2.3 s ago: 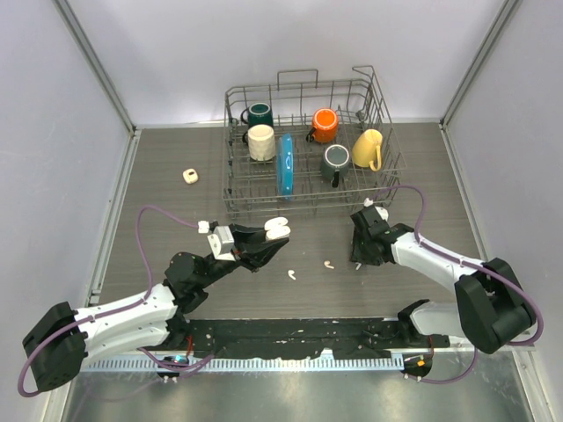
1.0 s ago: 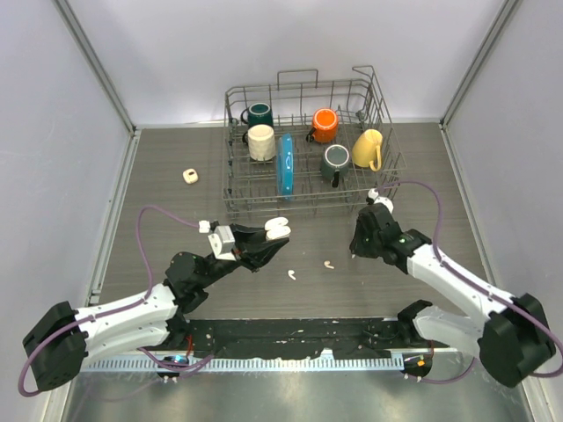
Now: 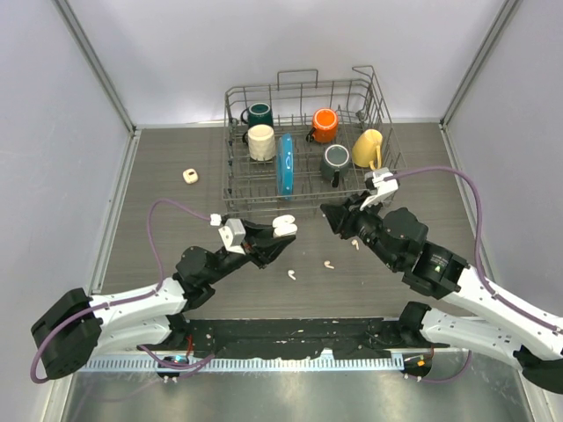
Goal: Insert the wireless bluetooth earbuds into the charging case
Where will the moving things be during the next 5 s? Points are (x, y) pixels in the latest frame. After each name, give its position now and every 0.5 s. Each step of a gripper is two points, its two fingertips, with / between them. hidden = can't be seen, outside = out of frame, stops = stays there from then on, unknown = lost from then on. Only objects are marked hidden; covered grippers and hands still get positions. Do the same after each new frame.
robot's right gripper: (323, 205)/(329, 203) (297, 215)/(303, 212) (292, 217)/(298, 213) (292, 218)/(298, 214) (292, 220)/(298, 216) (290, 222)/(296, 218) (291, 220)/(297, 216) (293, 218)/(299, 214) (292, 221)/(298, 217) (291, 225)/(297, 221) (274, 231)/(301, 213)

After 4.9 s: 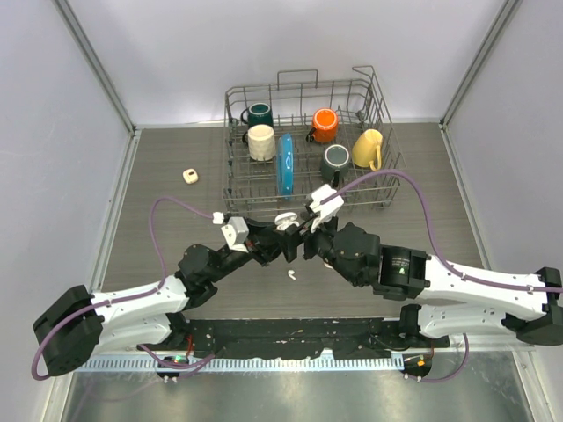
robot's right gripper: (275, 231)/(300, 214) (303, 205)/(330, 199) (288, 215)/(306, 219) (292, 215)/(305, 219) (285, 219)/(296, 221) (277, 225)/(288, 227) (276, 228)/(283, 229) (277, 225)/(283, 226) (276, 225)/(286, 226) (282, 221)/(296, 220) (282, 218)/(297, 218)

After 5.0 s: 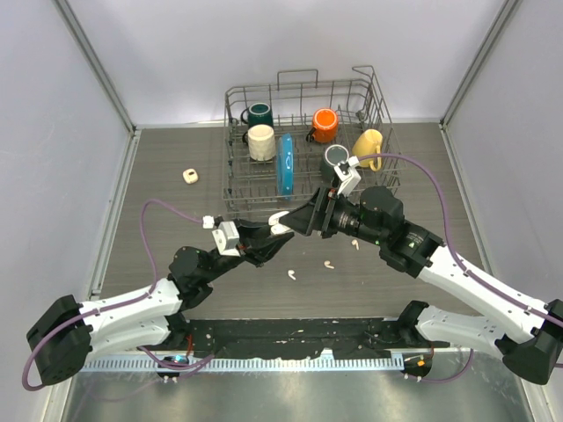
white charging case: (281, 222) (267, 224) (253, 226) (245, 229) (238, 232) stops
robot's left gripper: (289, 224)/(293, 233) (284, 224)/(289, 232) (261, 225)/(266, 233) (249, 230)/(255, 237) (247, 231)/(253, 238) stops
robot's right gripper: (282, 218)/(297, 218) (298, 209)/(311, 207) (316, 219)/(330, 222) (297, 254)/(309, 254) (284, 264)/(297, 263) (286, 268)/(298, 266) (288, 270)/(299, 268) stops

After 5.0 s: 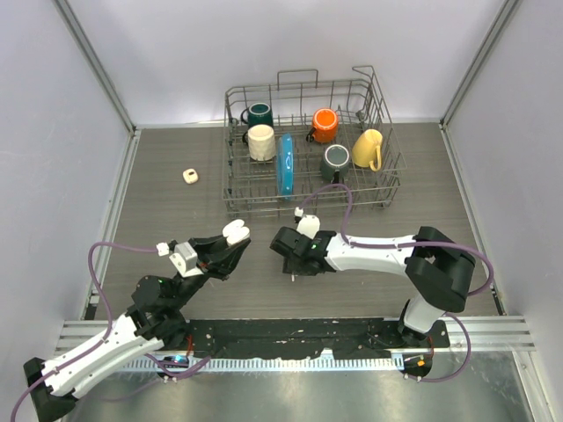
white earbud: (293, 276) (293, 276) (293, 276) (293, 276) (292, 277) (291, 277) (291, 277) (292, 277) (293, 277) (299, 275) (305, 273)
robot's right gripper: (289, 268)/(302, 269) (290, 268)/(302, 270) (291, 270)/(303, 272) (291, 271)/(301, 272) (290, 271)/(298, 272) (288, 270)/(297, 271) (289, 271)/(298, 270) (290, 270)/(298, 270) (292, 270)/(298, 270) (298, 265)/(303, 265) (305, 265)/(310, 265)

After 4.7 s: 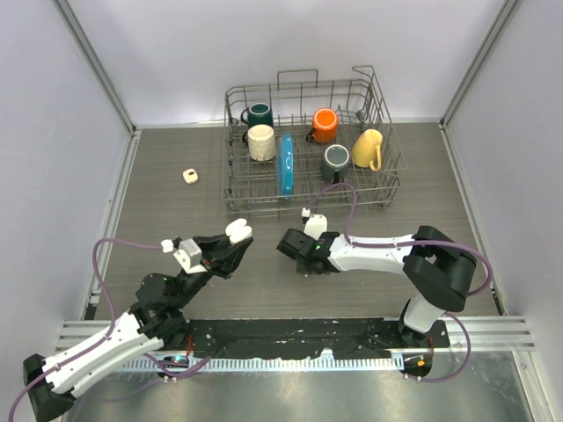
white charging case: (238, 231) (238, 230) (238, 230) (242, 230) (251, 229) (261, 228) stops
white earbud: (305, 273) (305, 273) (305, 273) hidden hidden (277, 223) hidden hidden hidden hidden hidden
robot's left gripper: (246, 230)/(252, 237) (245, 229)/(252, 236) (246, 230)/(252, 236) (248, 230)/(254, 236) (255, 229)/(261, 235) (266, 228)/(272, 234) (271, 228)/(276, 235) stops
robot's right gripper: (305, 265)/(311, 266) (303, 265)/(311, 266) (304, 265)/(310, 266) (304, 260)/(310, 260) (303, 218)/(308, 218) (280, 211)/(285, 210) (268, 214)/(273, 213) (262, 222)/(267, 221) (261, 222)/(266, 220) (260, 224)/(266, 222) (260, 227)/(265, 224)

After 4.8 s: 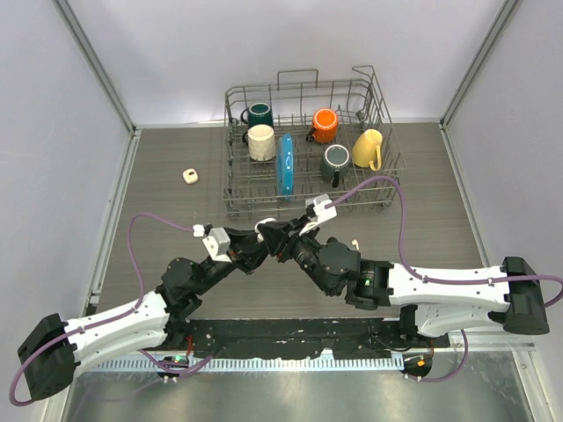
white charging case: (266, 229) (264, 229) (263, 227) (266, 229) (278, 236) (285, 240) (286, 243) (290, 244) (292, 255) (294, 263) (297, 264)
robot's left gripper: (272, 229)/(277, 236) (269, 227)/(275, 234) (268, 227)/(274, 234) (270, 229)/(275, 236) (283, 238)/(287, 246) (292, 243)/(295, 251) (292, 243)/(295, 251) (290, 240)/(294, 247) (291, 260)/(297, 262) (296, 268)/(302, 267) (296, 268)/(302, 267)
robot's right gripper: (260, 225)/(266, 223) (259, 230)/(265, 227) (252, 235)/(270, 226) (267, 212)/(295, 204) (295, 198)/(321, 200) (284, 215)/(308, 215) (289, 228)/(312, 229) (314, 221)/(338, 228) (341, 217)/(363, 228) stops

